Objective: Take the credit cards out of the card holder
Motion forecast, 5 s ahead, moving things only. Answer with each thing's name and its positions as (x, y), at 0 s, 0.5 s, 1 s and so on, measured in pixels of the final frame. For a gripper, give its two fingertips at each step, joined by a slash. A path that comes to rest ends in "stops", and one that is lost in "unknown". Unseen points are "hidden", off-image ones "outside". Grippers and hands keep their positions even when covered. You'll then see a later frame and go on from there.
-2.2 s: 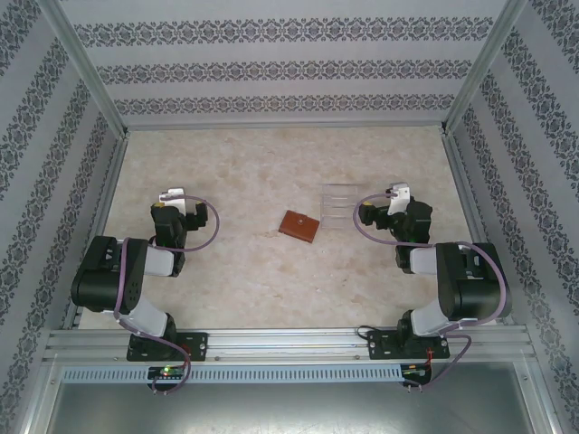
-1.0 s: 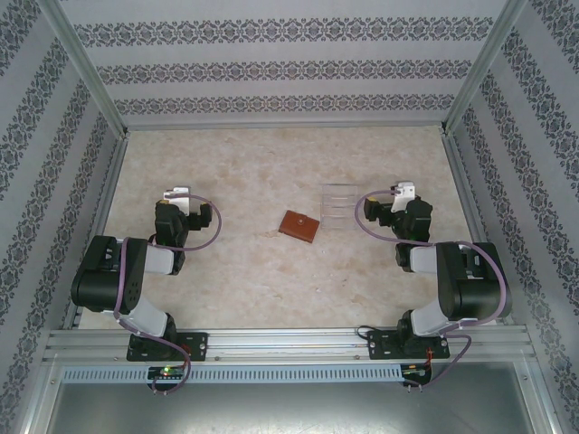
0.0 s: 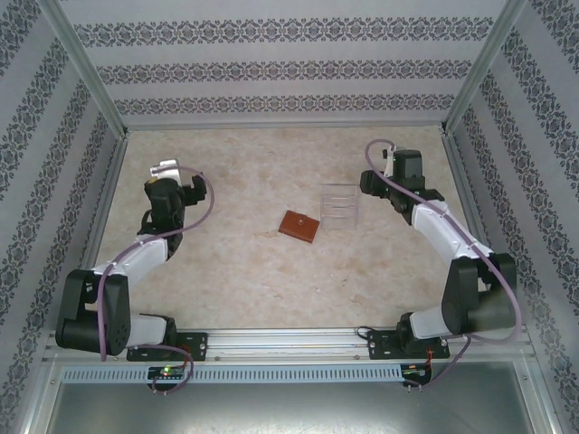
brown leather card holder: (299, 226) (299, 226) (299, 226) (299, 227) (298, 228) (298, 230) (299, 233) (300, 235) (301, 242) stops
clear acrylic card stand: (339, 206) (339, 206) (339, 206) (341, 205) (335, 195) (322, 191) (307, 197) (293, 202) (291, 200) (288, 195) (288, 194)
robot's left gripper: (167, 177)/(199, 173) (201, 183)/(229, 174) (261, 196)/(284, 192) (284, 201)/(306, 202) (283, 226)/(304, 229) (279, 244)/(297, 246) (255, 245)/(275, 243) (237, 229)/(257, 223) (238, 221)/(257, 215) (244, 222)/(261, 216) (259, 234)/(272, 230)
robot's right gripper: (364, 176)/(385, 178) (351, 186)/(361, 187) (352, 188)/(355, 189) (353, 189)/(354, 189) (355, 183)/(356, 183) (323, 167)/(323, 167) (307, 162)/(307, 162) (302, 182)/(303, 182) (305, 185)/(306, 185) (298, 176)/(302, 176) (305, 182)/(313, 182)

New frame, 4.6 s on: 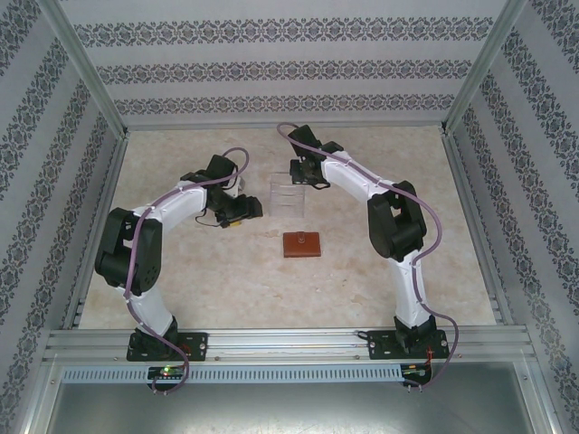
brown leather card holder: (301, 244) (301, 244) (300, 247) (298, 250) (289, 249) stops
robot's left gripper: (246, 223)/(263, 217) (262, 236)/(273, 232) (288, 271)/(295, 268) (290, 267)/(296, 264) (278, 248)/(284, 244) (278, 244)/(280, 242) (283, 241)/(283, 241) (287, 244)/(287, 244) stops
robot's right gripper: (298, 176)/(303, 176) (308, 189)/(316, 189) (301, 215)/(309, 215) (305, 238)/(314, 239) (291, 258)/(300, 259) (291, 236)/(305, 238) (286, 241)/(301, 244) (289, 243)/(301, 246) (291, 243)/(295, 244) (289, 243)/(301, 246) (289, 244)/(302, 248)

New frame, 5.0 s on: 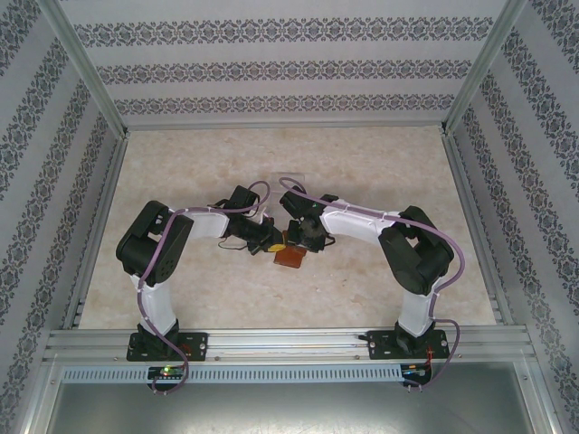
brown leather card holder: (290, 249) (290, 249) (290, 249) (287, 250) (285, 250) (284, 250) (282, 250) (280, 249) stops
robot's left gripper: (287, 248)/(287, 248) (287, 248)/(287, 248) (287, 248)/(287, 248) (284, 249)/(284, 249) (280, 249)/(280, 249) (280, 249)/(280, 249) (278, 249)/(278, 249) (273, 248)/(275, 247) (270, 247)/(280, 244) (269, 245)/(289, 244) (268, 251)/(293, 255)
robot's right gripper: (289, 244)/(302, 248) (293, 245)/(298, 247) (297, 247)/(297, 247) (299, 248)/(307, 250) (295, 248)/(310, 252) (293, 245)/(312, 250) (293, 248)/(307, 251) (302, 245)/(307, 246) (300, 246)/(302, 247) stops

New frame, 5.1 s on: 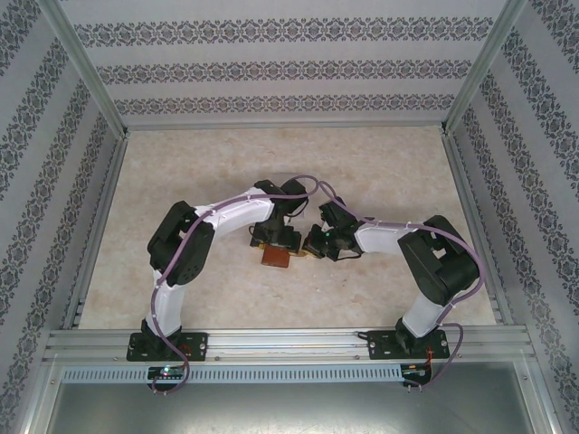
robot's left gripper: (268, 251)/(293, 255) (267, 253)/(292, 258) (265, 249)/(290, 254) (261, 240)/(284, 246) (254, 236)/(272, 240) (247, 242)/(254, 242) (258, 247)/(259, 247) (265, 245)/(265, 245) (268, 249)/(268, 249) (268, 249)/(268, 249) (262, 252)/(266, 251)
robot's right gripper: (301, 249)/(301, 249) (301, 249)/(301, 249) (301, 249)/(301, 249) (301, 249)/(301, 249) (301, 249)/(301, 250) (301, 249)/(301, 249) (307, 248)/(307, 248) (310, 237)/(319, 239) (286, 229)/(297, 231) (293, 243)/(305, 245) (293, 245)/(303, 247)

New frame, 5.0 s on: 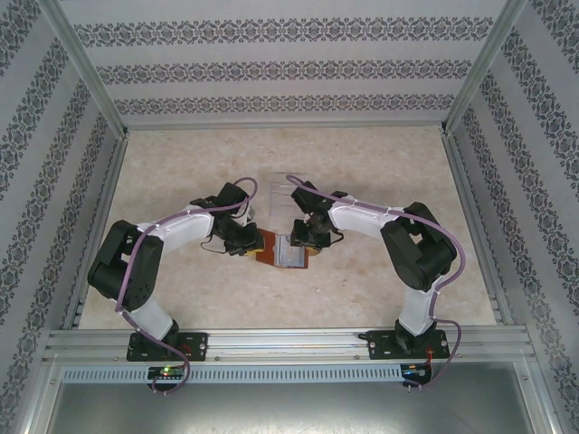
robot's left gripper: (262, 252)/(266, 251) (250, 258)/(262, 256) (250, 259)/(260, 259) (250, 259)/(260, 259) (258, 247)/(264, 246) (279, 247)/(282, 245) (277, 251)/(281, 249) stops

